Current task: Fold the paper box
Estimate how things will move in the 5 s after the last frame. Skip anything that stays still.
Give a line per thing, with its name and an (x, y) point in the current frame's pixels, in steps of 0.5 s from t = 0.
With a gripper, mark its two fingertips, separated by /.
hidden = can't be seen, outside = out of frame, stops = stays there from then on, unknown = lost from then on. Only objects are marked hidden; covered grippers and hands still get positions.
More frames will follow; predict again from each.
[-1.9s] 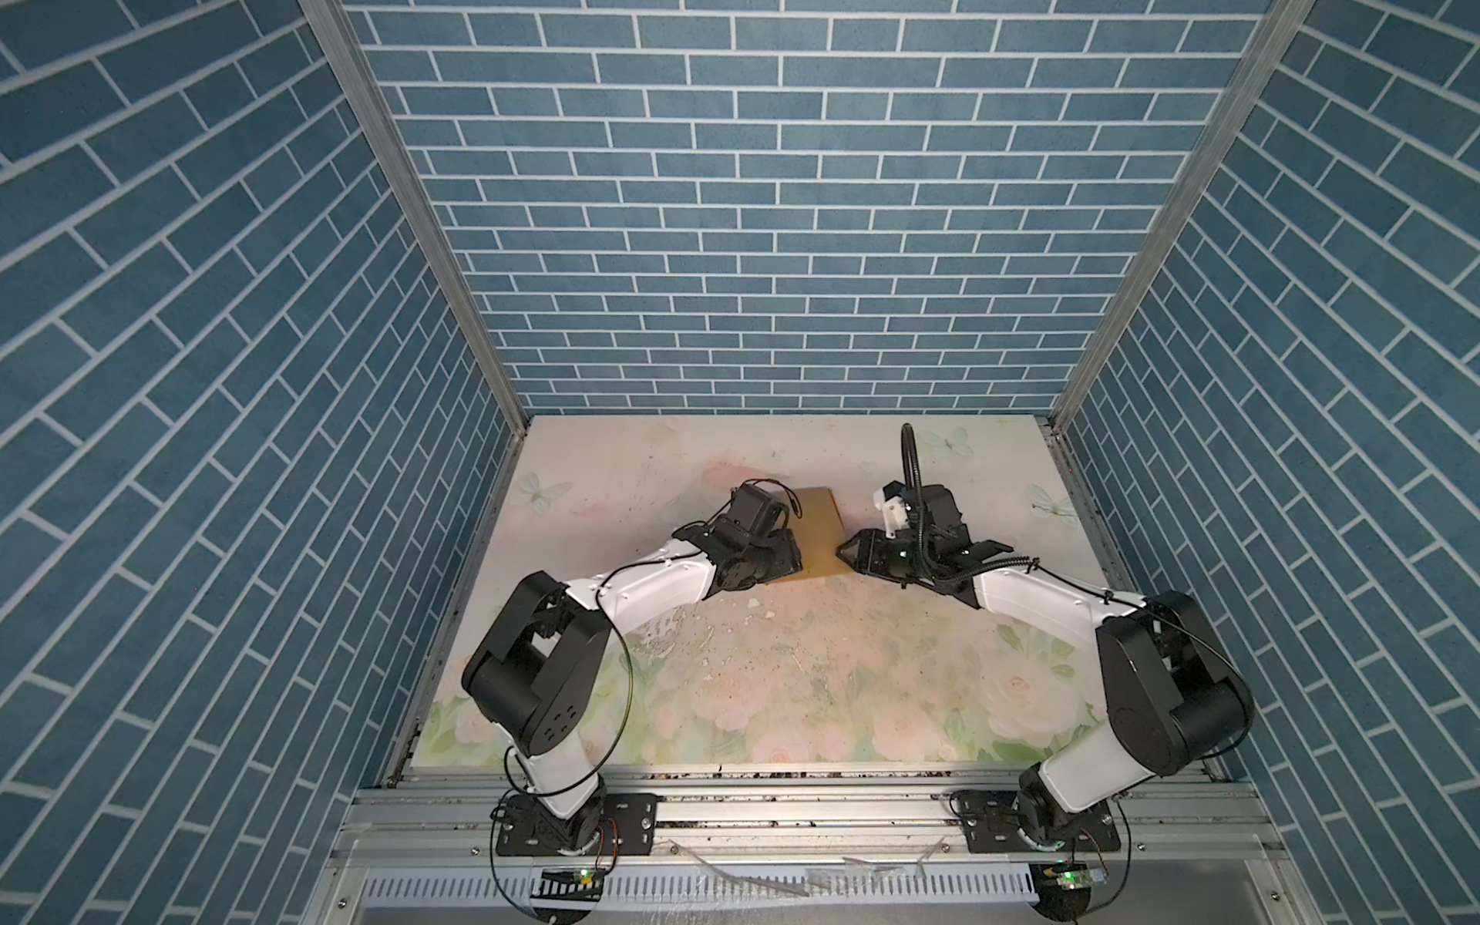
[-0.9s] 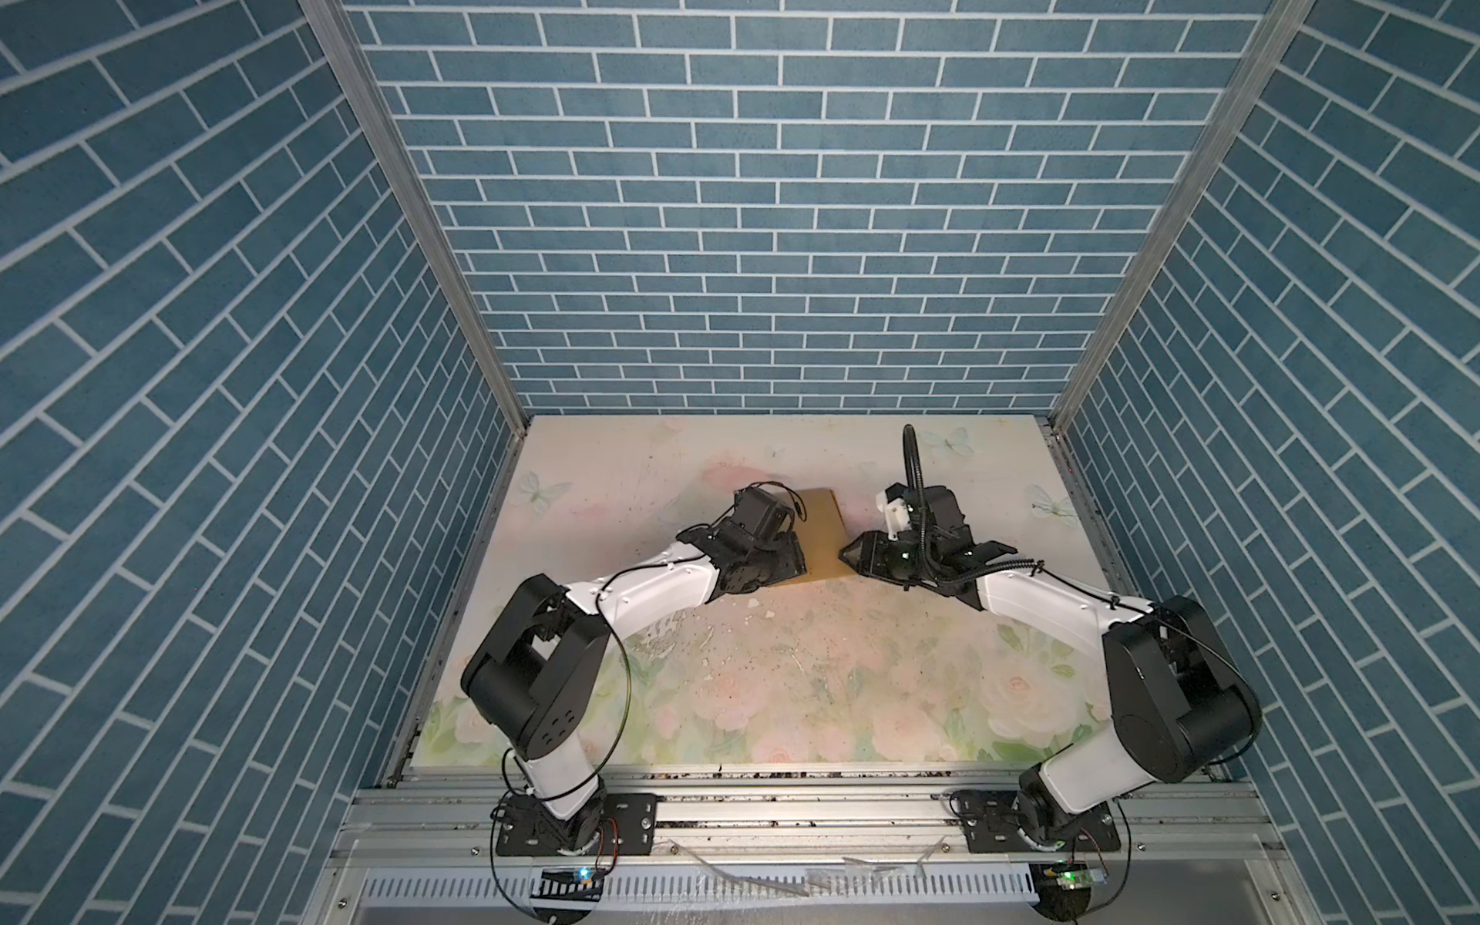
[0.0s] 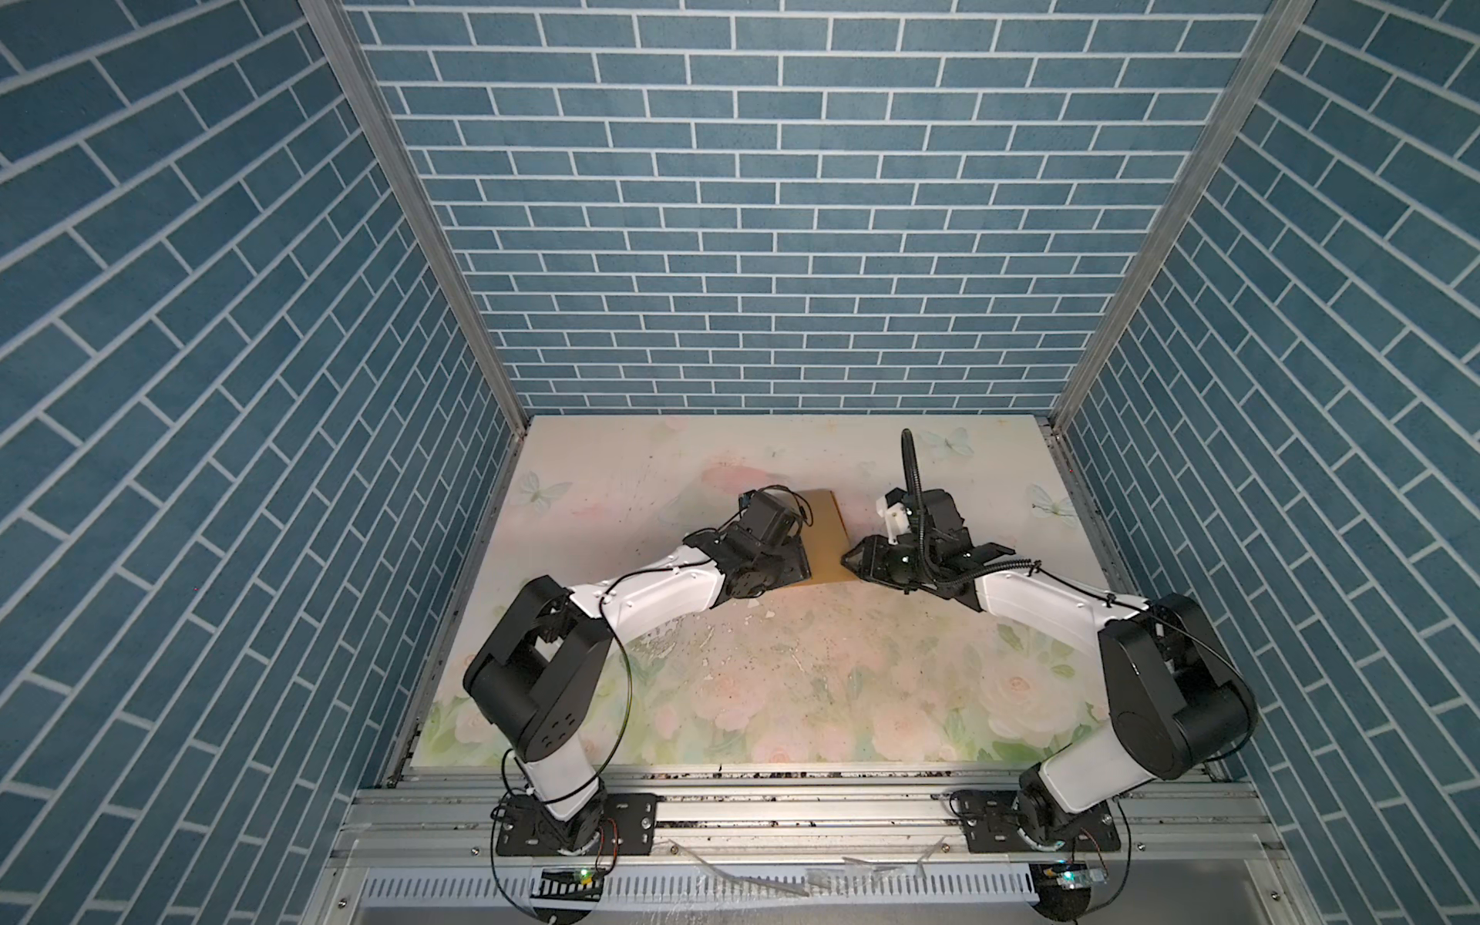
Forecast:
robot's left gripper: (772, 573)/(808, 561) (772, 579)/(807, 567) (772, 582)/(807, 570) (772, 583)/(807, 571) (772, 587)/(807, 575) (771, 586)/(805, 574) (768, 588)/(803, 577) (765, 597)/(800, 586) (762, 597)/(797, 586) stops

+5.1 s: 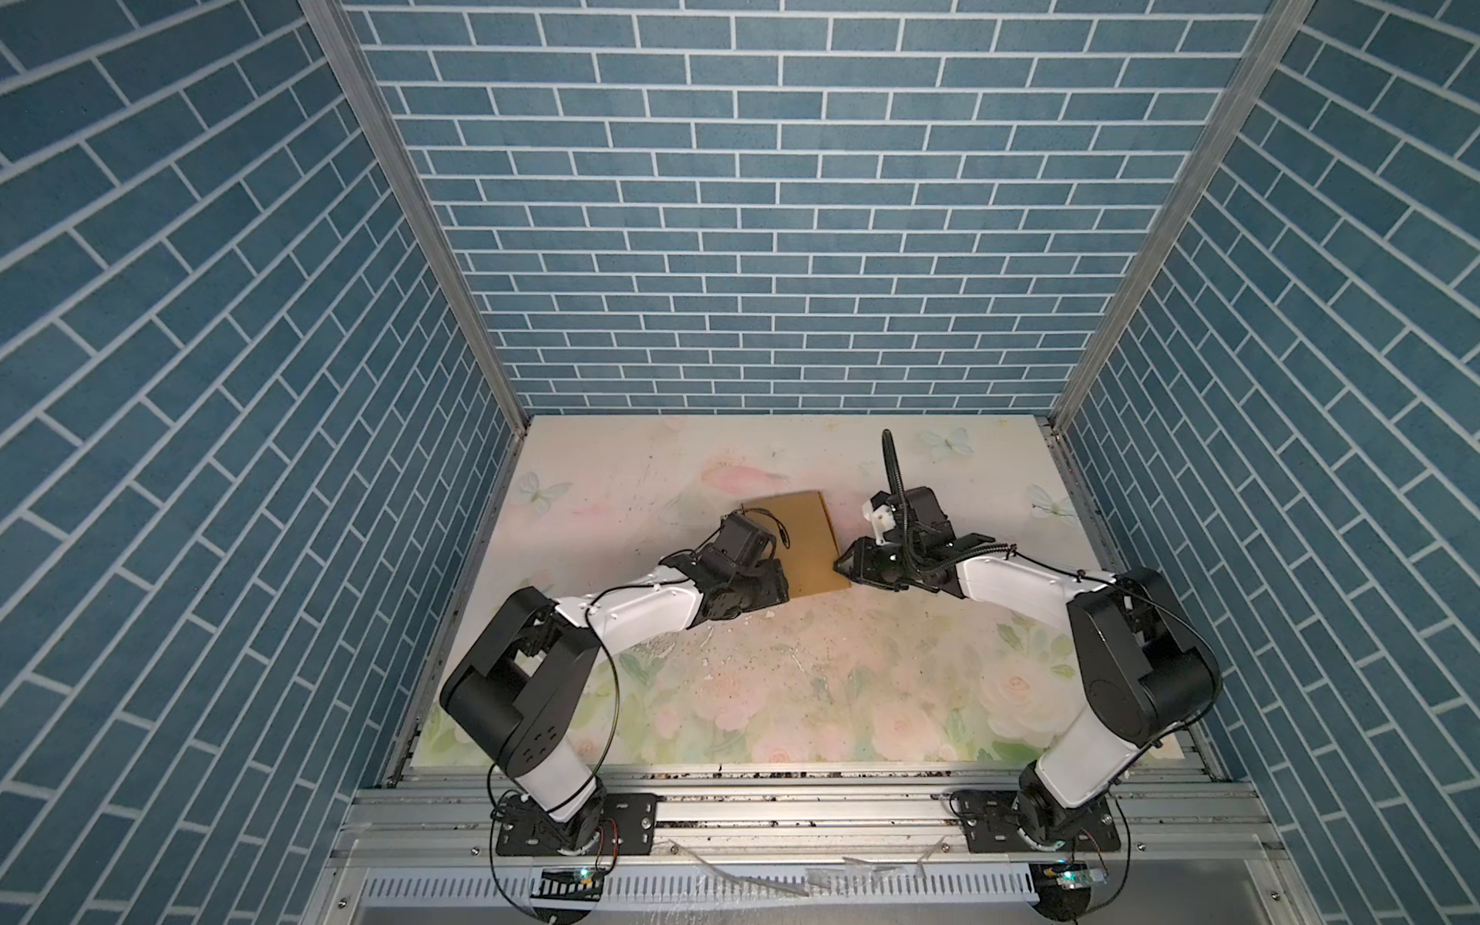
robot's left gripper: (750, 595)/(786, 585) (745, 603)/(781, 593) (746, 602)/(781, 592) (746, 603)/(781, 593) (740, 592)/(776, 583) (739, 585)/(772, 576) (740, 568)/(769, 561) (750, 562)/(768, 558) stops

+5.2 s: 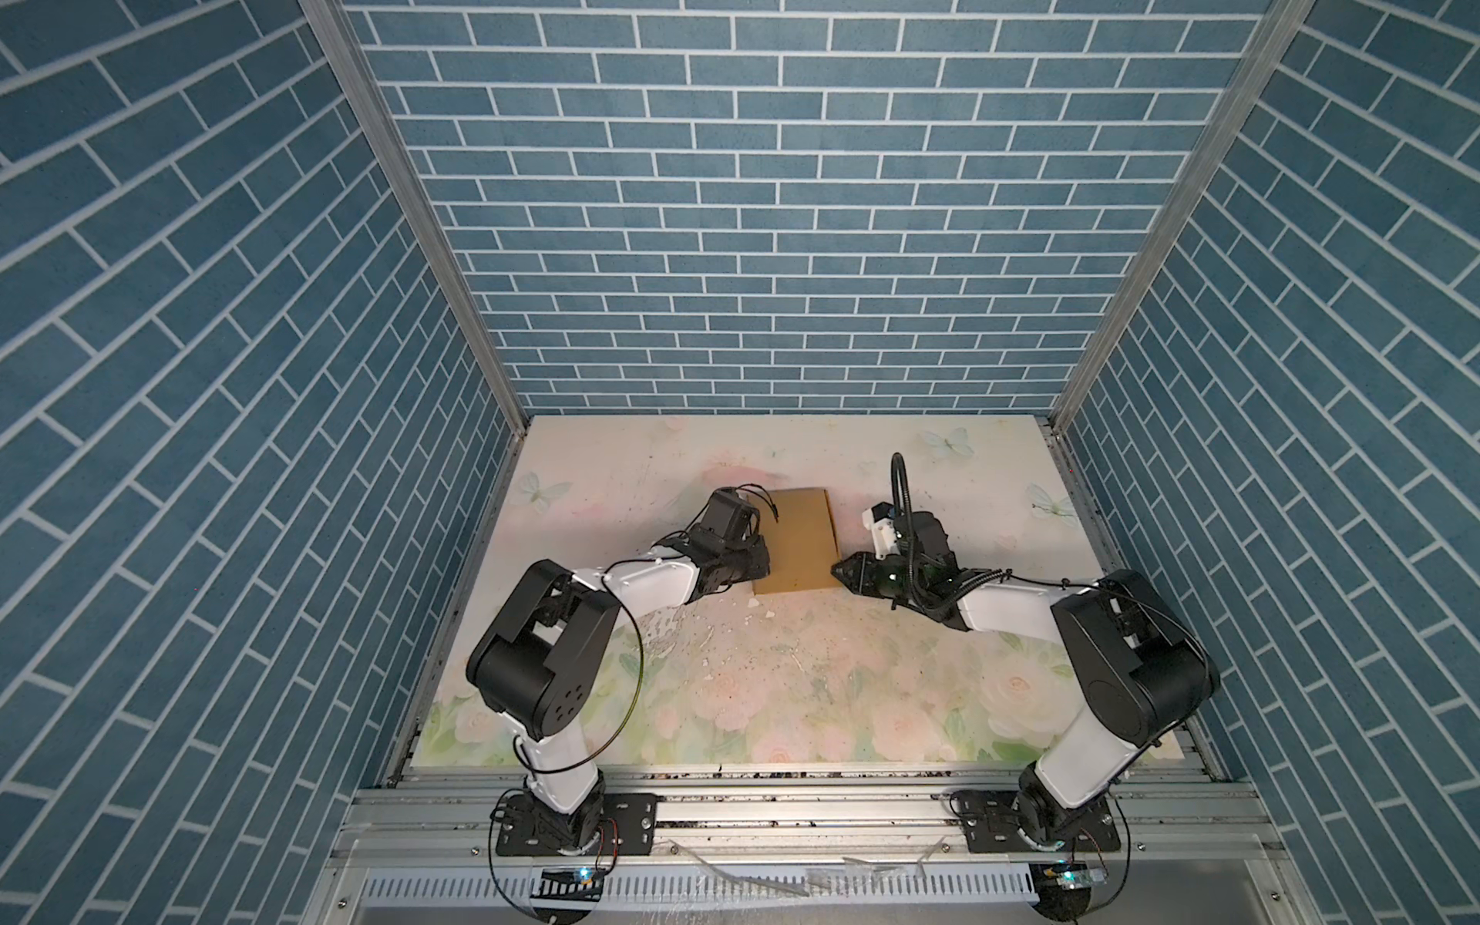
robot's left gripper: (753, 562)/(770, 558) (755, 562)/(772, 559) (759, 562)/(776, 559) (751, 567)/(777, 560) (746, 591)/(770, 581) (760, 591)/(782, 582) stops

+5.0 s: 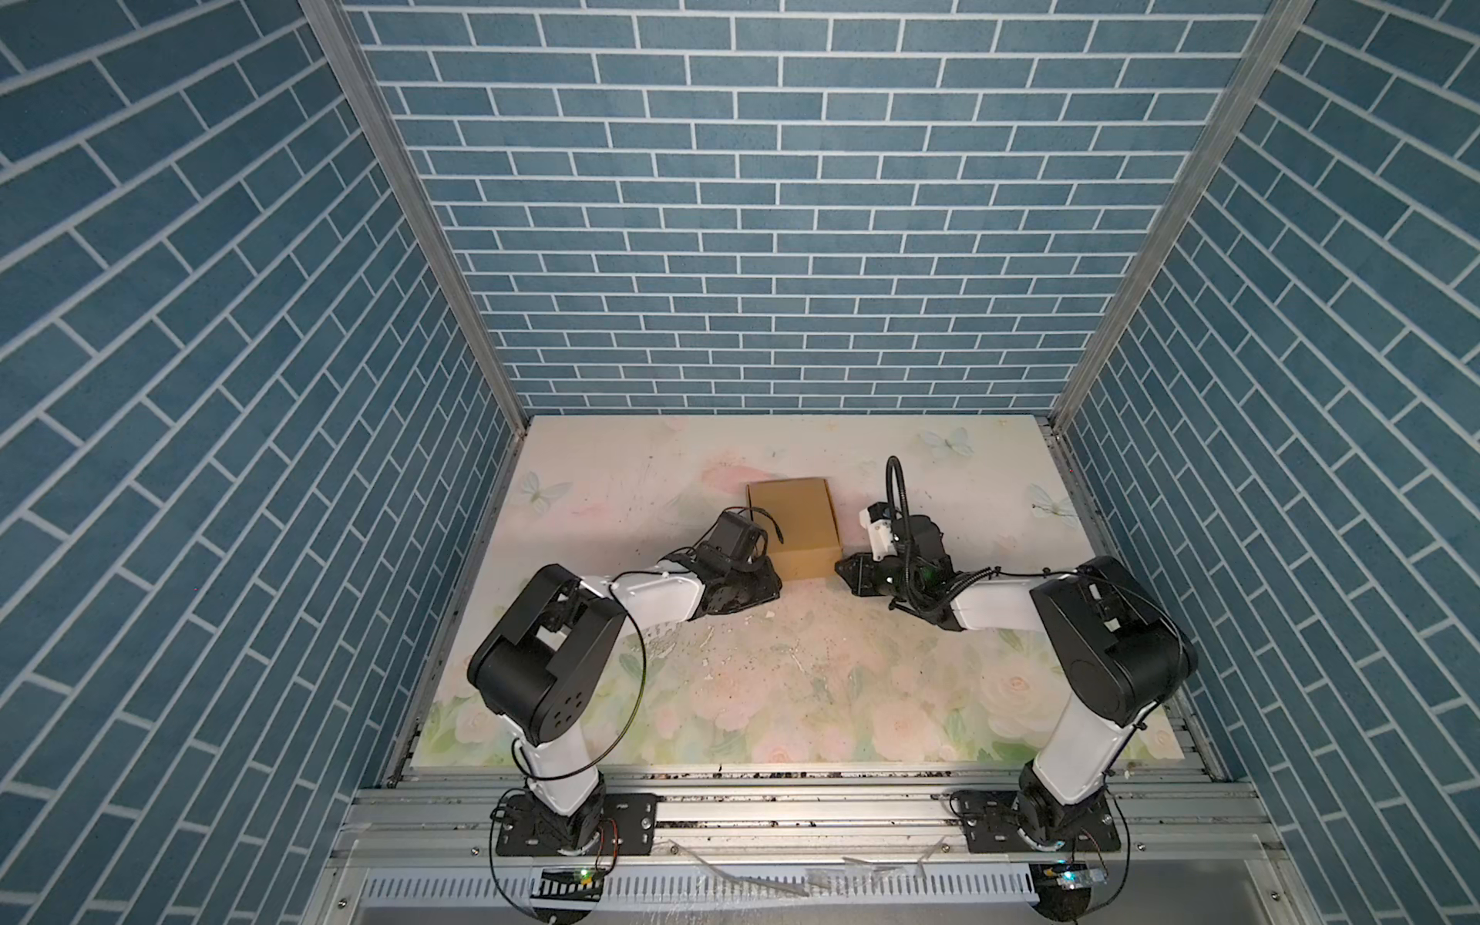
robot's left gripper: (760, 591)/(781, 584) (754, 560)/(779, 554) (738, 498)/(765, 493) (720, 498)/(748, 493) (691, 533)/(717, 525) (692, 534)/(717, 526) (699, 531)/(724, 523) (710, 528)/(735, 521) (714, 525)/(739, 518) (712, 526)/(736, 518) (692, 555)/(717, 545)
robot's right gripper: (838, 566)/(844, 567) (841, 567)/(847, 567) (845, 554)/(851, 555) (844, 535)/(850, 536) (857, 528)/(864, 528) (851, 497)/(858, 497) (840, 502)/(847, 502) (833, 509)/(841, 508) (826, 509)/(833, 509) (842, 521)/(849, 521) (876, 540)/(884, 541)

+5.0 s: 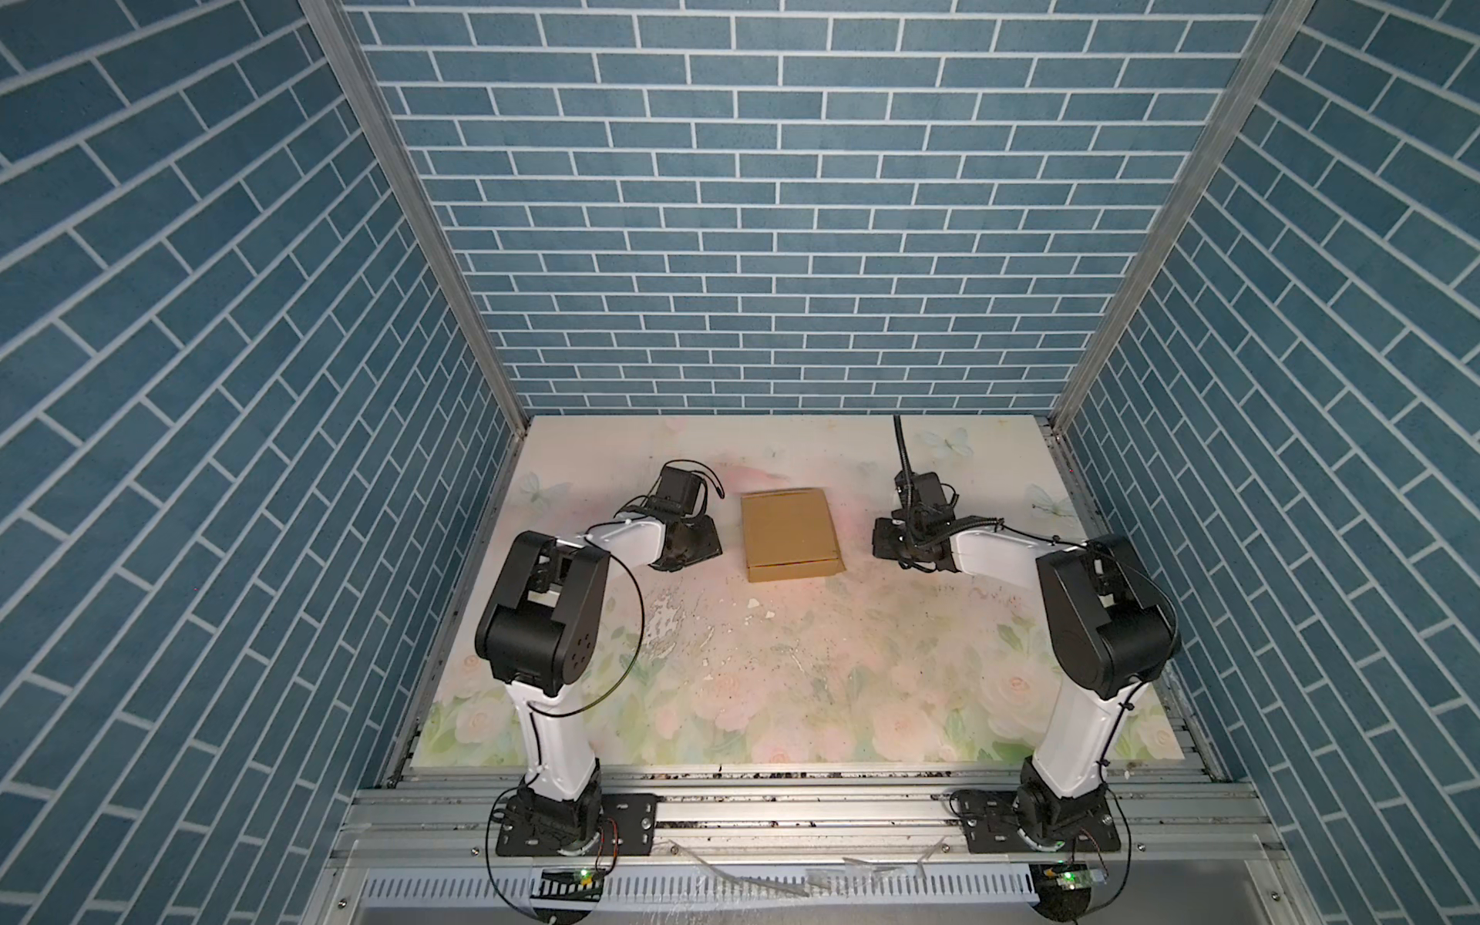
robot's left gripper: (692, 555)/(717, 545) (701, 572)/(727, 564) (718, 564)/(745, 557) (723, 556)/(749, 550) (719, 557)/(745, 550) (691, 553)/(717, 544) (702, 534)/(727, 524) (713, 525)/(737, 514) (721, 516)/(744, 504) (706, 527)/(739, 512) (641, 487)/(695, 472)
robot's right gripper: (876, 540)/(884, 541) (876, 561)/(884, 562) (847, 556)/(855, 556) (834, 550)/(841, 551) (834, 548)/(841, 549) (858, 522)/(865, 524) (836, 515)/(843, 517) (819, 513)/(826, 516) (829, 512)/(834, 517) (839, 510)/(848, 519) (901, 464)/(936, 478)

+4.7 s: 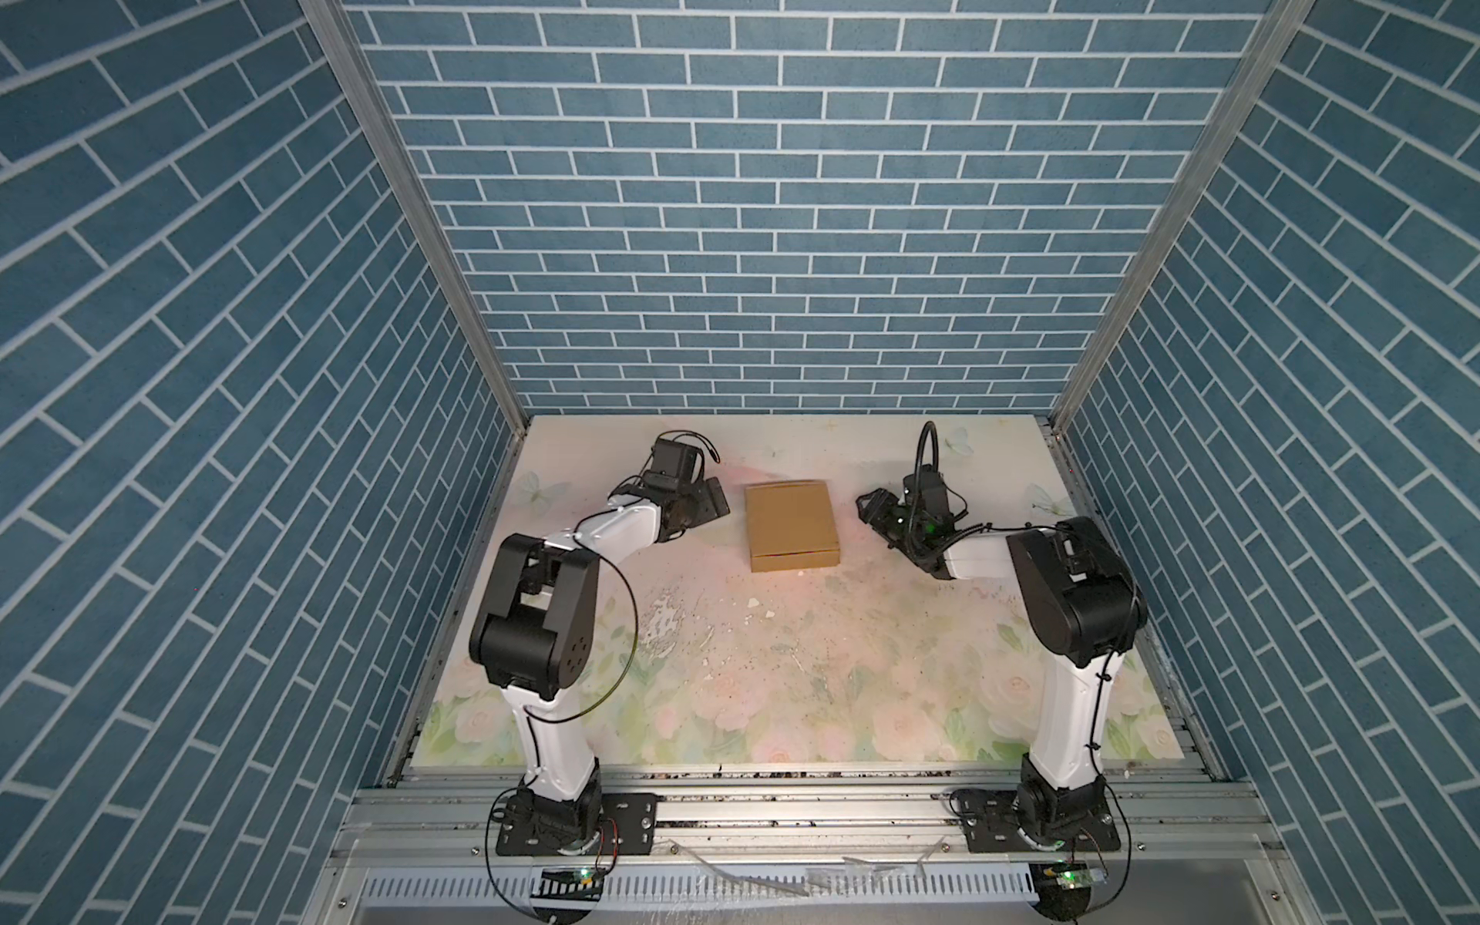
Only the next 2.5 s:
robot's left gripper: (677, 517)/(720, 499) (618, 485)/(677, 472) (556, 530)/(615, 518) (560, 559)/(617, 551) stops
robot's right gripper: (862, 499)/(880, 515) (924, 473)/(967, 484) (985, 534)/(1034, 546) (1015, 532)/(1065, 546) (997, 557)/(1045, 567) (995, 538)/(1050, 549)

